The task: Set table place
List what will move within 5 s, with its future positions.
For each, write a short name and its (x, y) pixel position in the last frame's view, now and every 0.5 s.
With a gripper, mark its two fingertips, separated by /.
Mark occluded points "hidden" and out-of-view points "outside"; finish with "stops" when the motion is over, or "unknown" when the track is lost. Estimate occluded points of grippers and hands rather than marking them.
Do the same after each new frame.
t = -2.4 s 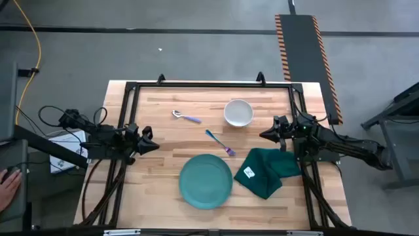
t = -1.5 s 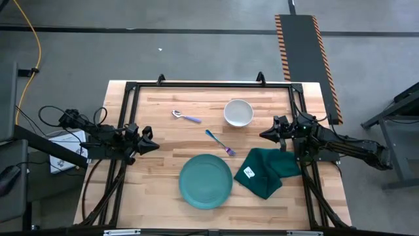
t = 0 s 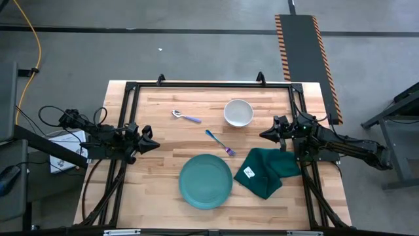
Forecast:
robot's left gripper: (159, 146)/(159, 146) (158, 144)/(158, 144) (158, 141)/(158, 141) (159, 135)/(159, 135) stops
robot's right gripper: (259, 135)/(259, 135) (259, 131)/(259, 131) (264, 110)/(264, 110) (269, 100)/(269, 100) (250, 100)/(250, 100) (239, 112)/(240, 111) (236, 121)/(237, 118) (236, 127)/(236, 124) stops

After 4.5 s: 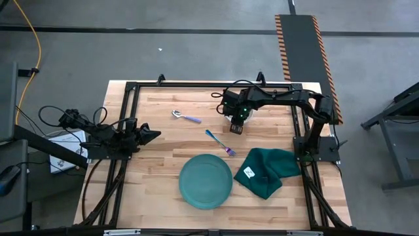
robot's right gripper: (234, 123)/(235, 121) (236, 124)/(237, 122) (241, 126)/(242, 123) (241, 125)/(242, 124) (242, 128)/(242, 128) (241, 129)/(241, 129) (239, 131)/(239, 131) (239, 131)/(239, 131) (239, 133)/(239, 130) (237, 130)/(237, 126) (237, 127)/(238, 126)

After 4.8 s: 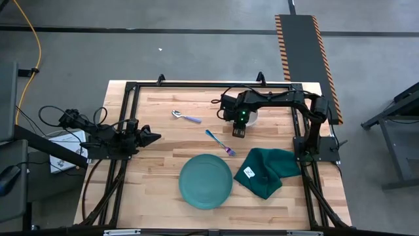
white bowl: (243, 113) (242, 113) (238, 111) (224, 112) (214, 131) (210, 147) (208, 160) (205, 166) (200, 167) (203, 171) (205, 174)
robot's left gripper: (161, 136)/(161, 136) (161, 136)/(161, 136) (161, 136)/(161, 137) (161, 138)/(161, 138) (161, 139)/(161, 139) (161, 144)/(161, 144) (161, 144)/(161, 144) (160, 147)/(160, 147) (161, 150)/(161, 150) stops
robot's right gripper: (237, 128)/(238, 125) (237, 127)/(237, 126) (235, 126)/(235, 126) (219, 122)/(219, 122) (215, 145)/(215, 145) (210, 160)/(210, 160) (208, 179)/(208, 179) (206, 181)/(206, 181) (203, 184)/(203, 184) (207, 186)/(207, 186) (209, 190)/(209, 190)

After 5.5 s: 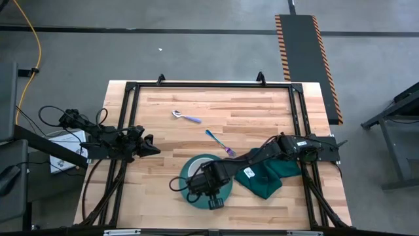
robot's right gripper: (209, 191)/(209, 191) (213, 194)/(213, 194) (212, 192)/(212, 192) (211, 191)/(211, 191) (211, 192)/(211, 190) (209, 195)/(208, 190) (206, 196)/(205, 190) (203, 170)/(203, 164) (200, 142)/(203, 137) (203, 127)/(206, 123) (211, 125)/(213, 121)

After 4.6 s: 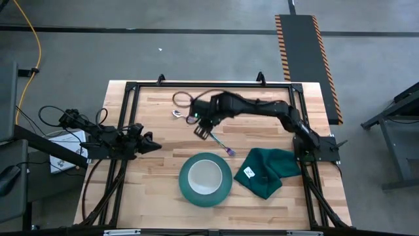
robot's left gripper: (161, 147)/(161, 147) (161, 147)/(161, 147) (160, 137)/(160, 137) (146, 119)/(146, 119) (153, 123)/(153, 123) (164, 115)/(164, 115) (180, 114)/(180, 114) (195, 109)/(194, 112) (203, 117)/(202, 121) (214, 121)/(212, 124) (217, 123)/(215, 126)
robot's right gripper: (205, 124)/(208, 120) (214, 126)/(216, 122) (209, 124)/(211, 121) (201, 89)/(205, 86) (209, 80)/(211, 77) (221, 77)/(221, 77) (232, 83)/(232, 83) (236, 96)/(236, 96) (246, 100)/(246, 100) stops

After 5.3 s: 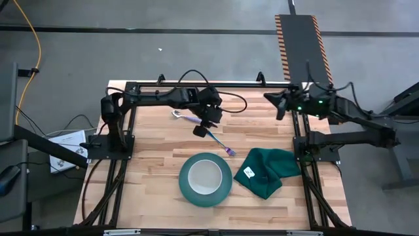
robot's left gripper: (219, 123)/(218, 127) (224, 130)/(221, 133) (223, 132)/(221, 136) (222, 135)/(221, 138) (224, 136)/(222, 139) (224, 140)/(222, 143) (224, 140)/(222, 143) stops

